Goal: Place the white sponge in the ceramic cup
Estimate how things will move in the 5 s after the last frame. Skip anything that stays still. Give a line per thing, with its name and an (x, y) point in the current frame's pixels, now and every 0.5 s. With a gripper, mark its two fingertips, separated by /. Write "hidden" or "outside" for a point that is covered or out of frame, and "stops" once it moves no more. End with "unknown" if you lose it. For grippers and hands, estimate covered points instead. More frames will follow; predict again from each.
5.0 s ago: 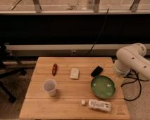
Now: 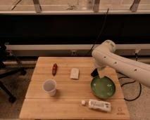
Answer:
robot's right gripper: (101, 77)/(94, 63) (99, 77)/(92, 63) (97, 76)/(89, 63) (96, 76)/(88, 63) (95, 76)/(86, 63) (89, 75)/(78, 64) (85, 75)/(73, 67) (83, 75)/(71, 69) (82, 76)/(70, 71) (80, 76)/(71, 73) (77, 74)/(74, 73)

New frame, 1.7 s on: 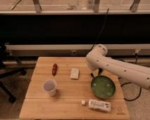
white sponge: (75, 74) (75, 74) (75, 74) (75, 74) (75, 74) (75, 74) (75, 74) (75, 73) (73, 73) (72, 72) (71, 71)
robot's right gripper: (95, 76)/(86, 63) (94, 75)/(84, 63) (87, 75)/(75, 65) (84, 75)/(72, 67) (82, 76)/(70, 70) (82, 77)/(70, 72) (79, 76)/(72, 73) (77, 73)/(75, 73) (76, 71)/(75, 71) (76, 70)/(74, 69) (74, 67)/(73, 67)

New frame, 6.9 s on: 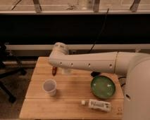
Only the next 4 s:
white sponge: (67, 69) (63, 70) (60, 71) (58, 74) (53, 81) (49, 83) stops
robot's right gripper: (69, 69)/(67, 68) (64, 70)/(62, 69) (61, 71)/(59, 71) (59, 73)/(57, 73) (54, 81)/(52, 81) (56, 83)/(42, 83) (56, 83)/(41, 82) (58, 81)/(43, 79) (65, 74)/(49, 72)

